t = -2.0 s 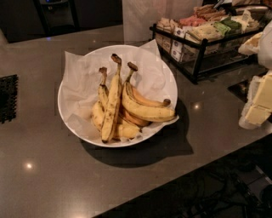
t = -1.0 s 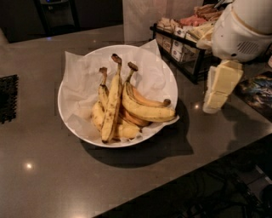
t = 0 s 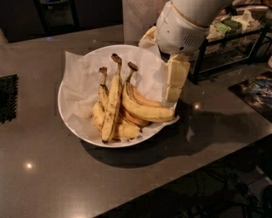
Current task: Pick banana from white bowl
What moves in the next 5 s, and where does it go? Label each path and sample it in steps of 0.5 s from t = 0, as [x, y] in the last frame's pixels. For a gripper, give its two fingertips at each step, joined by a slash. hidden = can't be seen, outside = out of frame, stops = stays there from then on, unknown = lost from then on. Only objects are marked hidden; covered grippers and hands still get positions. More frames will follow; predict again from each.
robot gripper: [168, 105]/[140, 46] [153, 101]/[122, 43] [152, 100]/[122, 42] [147, 102]/[126, 46] [147, 91]/[130, 34] [149, 77]/[129, 21] [149, 72]/[119, 17] [140, 77]/[111, 29] [135, 86]/[117, 45] [132, 94]/[122, 59] [129, 95]/[122, 62]

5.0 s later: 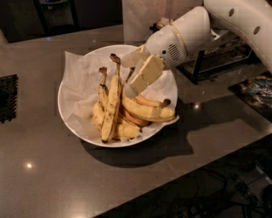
long brown-spotted banana: [112, 102] [112, 102] [112, 104] [113, 106] [114, 109] [114, 108] [113, 109] [113, 110] [115, 115] [119, 118] [125, 121]
white paper-lined bowl: [118, 96] [118, 96] [117, 97] [116, 98] [116, 99] [116, 99] [116, 99] [115, 100] [113, 104] [111, 109] [110, 115]
robot gripper: [129, 95]/[122, 62] [119, 91]/[115, 57] [113, 93]/[111, 58] [110, 97]/[109, 62] [108, 101]/[107, 66] [112, 102]/[116, 71] [110, 106]/[113, 75] [108, 105]/[111, 77] [102, 100]/[105, 80] [98, 96]/[102, 83] [99, 93]/[102, 83]

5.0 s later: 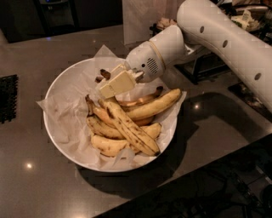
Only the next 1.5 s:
long brown-spotted banana: [125, 121] [122, 108] [118, 89] [115, 73]
robot gripper: [99, 93]/[102, 83] [97, 75]/[99, 65] [88, 49]/[87, 37] [78, 28]/[76, 15]

